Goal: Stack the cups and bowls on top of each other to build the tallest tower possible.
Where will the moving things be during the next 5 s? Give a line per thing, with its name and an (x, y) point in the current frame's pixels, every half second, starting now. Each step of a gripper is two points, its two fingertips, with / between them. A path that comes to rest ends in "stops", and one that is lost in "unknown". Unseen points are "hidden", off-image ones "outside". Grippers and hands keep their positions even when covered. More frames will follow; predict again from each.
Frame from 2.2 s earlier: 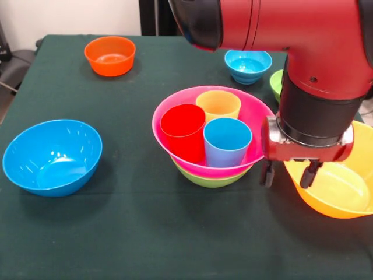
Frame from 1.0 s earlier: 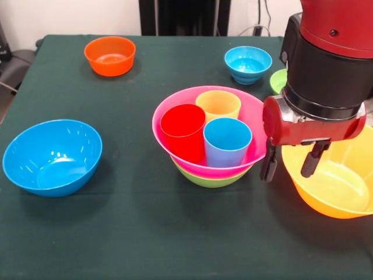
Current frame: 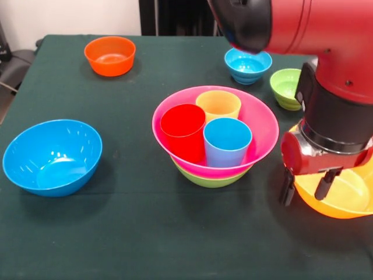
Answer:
large yellow-orange bowl: (342, 167) (340, 158) (335, 151) (334, 149) (336, 151) (338, 149) (338, 145) stops
gripper: (318, 195)/(292, 199) (324, 202)/(300, 207) (335, 200)/(311, 205) (338, 200)/(314, 205) (335, 195)/(311, 200) (331, 184)/(307, 189) (333, 180)/(310, 185) (333, 178)/(309, 183) (332, 173)/(308, 178) (330, 170)/(306, 175) (331, 158)/(308, 164)

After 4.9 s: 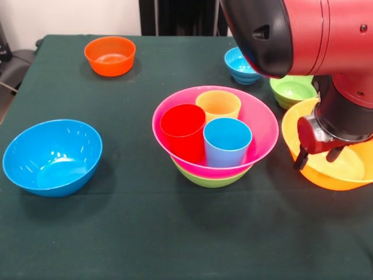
large yellow-orange bowl: (339, 143) (341, 142) (330, 134) (323, 130) stops
gripper: (330, 161)/(307, 167) (330, 147)/(308, 155) (335, 164)/(313, 172) (343, 169)/(321, 177) (343, 170)/(322, 178) (342, 170)/(321, 178) (341, 164)/(319, 172) (342, 149)/(321, 158) (354, 148)/(332, 155) outside/(352, 154) (365, 148)/(337, 140)

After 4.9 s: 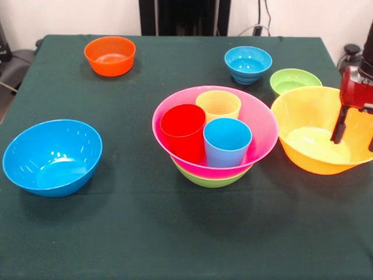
gripper: outside/(345, 143) (339, 149)/(313, 138) (320, 154)/(297, 141) (327, 164)/(306, 150) (338, 164)/(319, 149) (343, 164)/(323, 148) (348, 154)/(328, 138) (371, 160)/(348, 143) outside/(358, 156) (351, 172)/(331, 154) (346, 167)/(327, 148)

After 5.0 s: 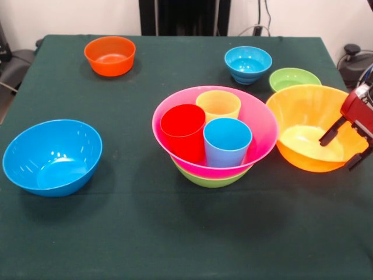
large yellow-orange bowl: (319, 128) (319, 127) (319, 125) (319, 125) (319, 125) (315, 123) (313, 123) (311, 124) (311, 122) (314, 109) (317, 87)
gripper: (345, 167)/(327, 149) (350, 165)/(332, 146) (359, 162)/(341, 144) (366, 162)/(348, 144) (362, 163)/(344, 146) (349, 161)/(342, 153) (344, 157)/(344, 157) (338, 159)/(338, 159) (342, 154)/(342, 154) (350, 138)/(350, 138) (359, 113)/(359, 113)

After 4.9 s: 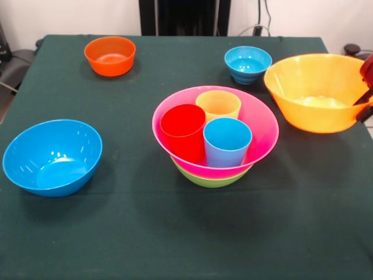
large yellow-orange bowl: (320, 93) (309, 73) (281, 31) (258, 6) (240, 5) (225, 32) (234, 90) (227, 99) (218, 97) (190, 78) (189, 51)
gripper: (358, 118)/(358, 118) (356, 101)/(356, 101) (318, 64)/(318, 64) (300, 20)/(300, 20) (302, 15)/(302, 15) (294, 61)/(294, 61) (322, 108)/(322, 108) (310, 126)/(310, 126) (300, 128)/(300, 128) (269, 119)/(269, 119) (249, 88)/(249, 88)

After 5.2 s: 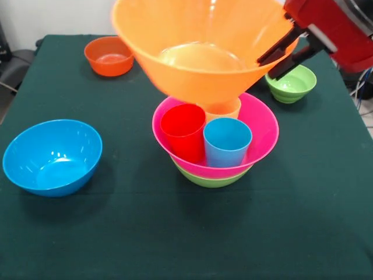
large yellow-orange bowl: (205, 37) (227, 28) (213, 38) (193, 51) (194, 64) (204, 68) (210, 74) (222, 73) (216, 71) (205, 72) (202, 71)
gripper: (272, 70)/(272, 70) (294, 54)/(294, 54) (271, 64)/(271, 64) (253, 80)/(253, 80) (264, 87)/(264, 87) (269, 92)/(269, 92) (283, 95)/(283, 95) (288, 92)/(288, 92) (281, 94)/(281, 94) (269, 93)/(269, 93) (255, 95)/(255, 95)

